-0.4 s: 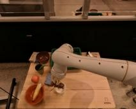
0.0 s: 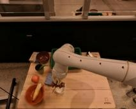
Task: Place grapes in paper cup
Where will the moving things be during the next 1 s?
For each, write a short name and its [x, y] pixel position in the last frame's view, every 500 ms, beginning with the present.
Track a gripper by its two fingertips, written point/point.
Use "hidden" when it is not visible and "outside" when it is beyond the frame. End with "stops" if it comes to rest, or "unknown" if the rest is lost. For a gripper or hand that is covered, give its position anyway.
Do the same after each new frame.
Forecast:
bunch of red grapes: [58, 85] [58, 85] [57, 88]
robot's right gripper: [58, 85]/[55, 83] [63, 87]/[50, 81] [65, 87]/[48, 80]

